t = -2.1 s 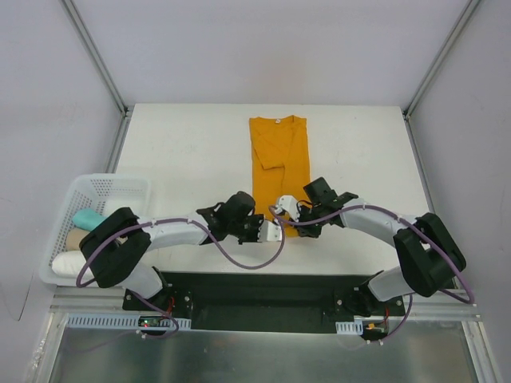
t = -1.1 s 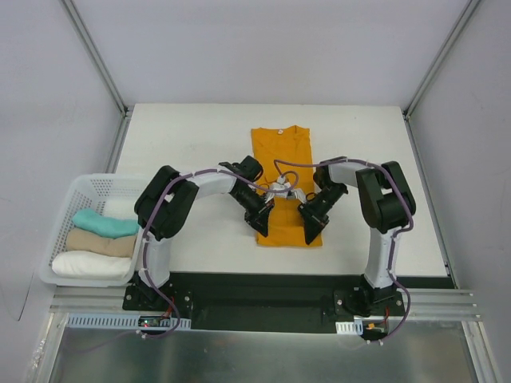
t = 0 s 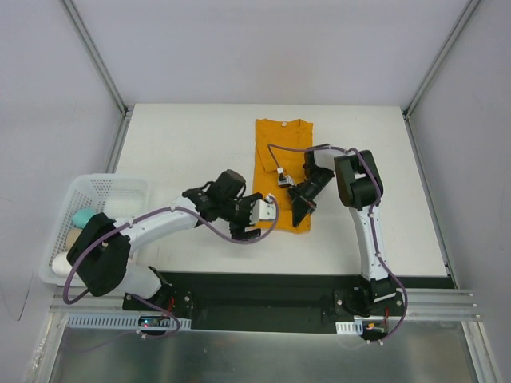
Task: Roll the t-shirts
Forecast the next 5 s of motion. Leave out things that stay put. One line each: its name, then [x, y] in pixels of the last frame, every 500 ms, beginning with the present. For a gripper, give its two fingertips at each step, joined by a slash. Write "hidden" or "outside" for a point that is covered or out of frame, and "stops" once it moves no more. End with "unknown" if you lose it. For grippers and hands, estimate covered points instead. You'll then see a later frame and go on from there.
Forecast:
orange t-shirt: [283, 176] [283, 176] [283, 177] [282, 180] [282, 178] [284, 177] [286, 188] [286, 191] [285, 187] [283, 180] [283, 180]
robot's left gripper: [255, 216]/[255, 238] [262, 218]/[259, 232] [265, 226]/[265, 227] [270, 231]/[270, 232] [273, 228]/[273, 229] [271, 221]/[271, 222] [271, 228]/[271, 229] [269, 227]/[270, 227] [260, 221]/[262, 222] [249, 227]/[250, 243] [266, 212]/[263, 231]
robot's right gripper: [295, 226]/[295, 226] [295, 226]/[295, 226] [314, 197]/[323, 190] [313, 216]/[320, 199] [303, 241]/[304, 219] [302, 231]/[302, 227] [307, 235]/[307, 233] [305, 235]/[305, 234] [301, 229]/[302, 229] [297, 219]/[298, 220] [297, 219]/[297, 220]

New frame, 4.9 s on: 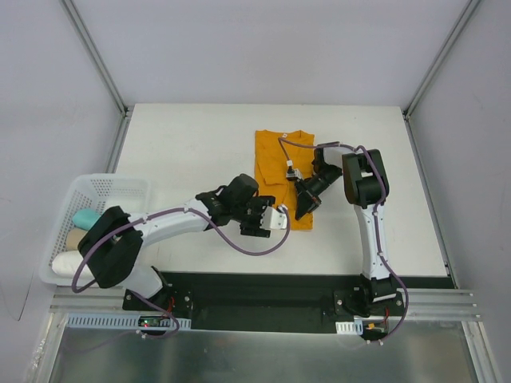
orange t-shirt: [283, 180] [285, 181] [288, 185] [286, 198] [286, 196] [285, 195] [285, 196] [287, 199] stops
robot's left gripper: [266, 210]/[263, 229] [267, 217]/[264, 230] [270, 224]/[269, 226] [270, 239]/[270, 241] [273, 238]/[273, 239] [271, 236]/[272, 237] [272, 236]/[272, 237] [272, 233]/[273, 234] [271, 231]/[272, 231] [253, 205]/[256, 213] [271, 222]/[268, 239]
robot's right gripper: [297, 219]/[297, 220] [297, 219]/[297, 219] [301, 219]/[307, 224] [337, 196]/[360, 175] [311, 245]/[319, 218] [301, 250]/[302, 222] [302, 243]/[302, 233] [305, 243]/[305, 241] [307, 242]/[307, 241] [305, 238]/[305, 238] [303, 236]/[304, 236]

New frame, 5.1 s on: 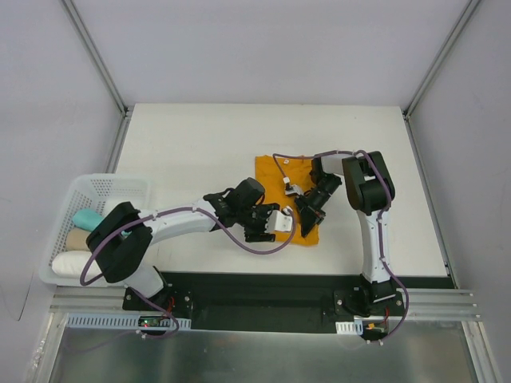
orange t-shirt: [287, 200] [286, 199] [286, 198] [285, 194] [281, 197] [280, 201] [279, 202] [279, 204] stops
robot's left gripper: [271, 222]/[268, 239] [275, 226]/[271, 242] [272, 229]/[271, 233] [273, 227]/[272, 229] [274, 231]/[274, 233] [275, 236]/[275, 237] [274, 237]/[274, 238] [268, 233]/[268, 233] [266, 230]/[266, 230] [254, 220]/[256, 220] [250, 216]/[250, 232]
robot's right gripper: [303, 236]/[304, 236] [302, 234]/[303, 234] [301, 233]/[303, 233] [330, 191]/[345, 173] [310, 217]/[322, 195] [299, 241]/[297, 215] [295, 244]/[291, 225] [290, 234]/[289, 231] [290, 238]/[290, 235] [286, 233]/[286, 232] [286, 232]/[286, 232]

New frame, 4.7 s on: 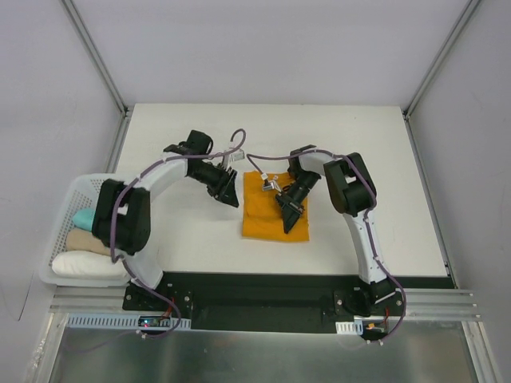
orange t-shirt: [275, 207] [275, 207] [275, 207] [275, 207] [275, 207] [276, 207] [280, 208] [285, 212] [288, 215] stops
robot's left gripper: [237, 201]/[240, 205] [261, 221]/[258, 237] [276, 233]/[273, 245] [274, 223]/[271, 237] [270, 224]/[266, 238] [271, 227]/[268, 240] [273, 230]/[271, 237] [280, 235]/[279, 241] [282, 240]/[281, 246] stops
robot's right gripper: [286, 233]/[286, 232] [286, 232]/[286, 232] [286, 232]/[286, 232] [286, 232]/[286, 232] [285, 233]/[286, 233] [285, 233]/[286, 233] [308, 204]/[311, 198] [310, 251]/[309, 221] [300, 265]/[292, 244] [297, 255]/[292, 236] [298, 254]/[295, 241]

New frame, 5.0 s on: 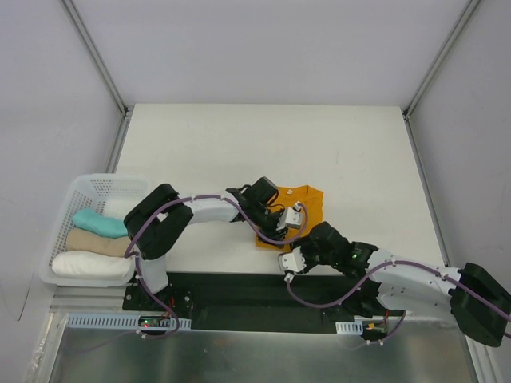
robot's left gripper: [282, 243]/[281, 248] [278, 245]/[277, 248] [271, 240]/[271, 241] [258, 228]/[260, 231] [271, 229]/[269, 241] [283, 234]/[280, 247] [283, 233]/[278, 246] [281, 237]/[280, 239] [282, 234]/[282, 235] [281, 236]/[281, 237] [280, 239]/[280, 240]
robot's right gripper: [298, 253]/[295, 241] [297, 248]/[297, 246] [297, 244]/[297, 242] [298, 237]/[298, 237] [298, 234]/[299, 234] [299, 234]/[299, 234] [299, 233]/[300, 233] [301, 231]/[302, 231] [346, 162]/[366, 143] [316, 249]/[323, 222] [303, 251]/[302, 222]

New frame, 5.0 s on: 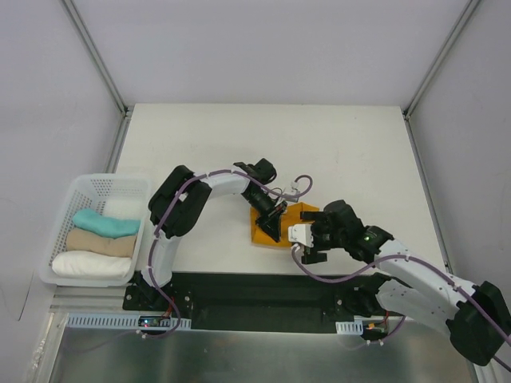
orange t-shirt: [286, 225] [282, 227] [279, 229] [283, 231] [287, 231] [288, 231] [290, 231] [299, 231] [298, 233] [295, 234] [293, 235]
robot's left gripper: [280, 240]/[280, 240] [276, 236]/[276, 236] [269, 227]/[269, 227] [257, 216]/[259, 217] [247, 210]/[249, 222] [269, 223]/[265, 241] [274, 228]/[269, 245] [279, 233]/[277, 238] [282, 235]/[281, 240] [280, 238]/[279, 242] [278, 239]/[277, 242]
robot's right gripper: [303, 251]/[302, 223] [297, 239]/[297, 237] [296, 235]/[296, 232] [299, 234]/[299, 232] [302, 232]/[303, 232] [302, 232]/[303, 232] [303, 232]/[304, 232] [309, 194]/[319, 186] [320, 252]/[323, 223] [314, 256]/[309, 227] [310, 248]/[306, 223]

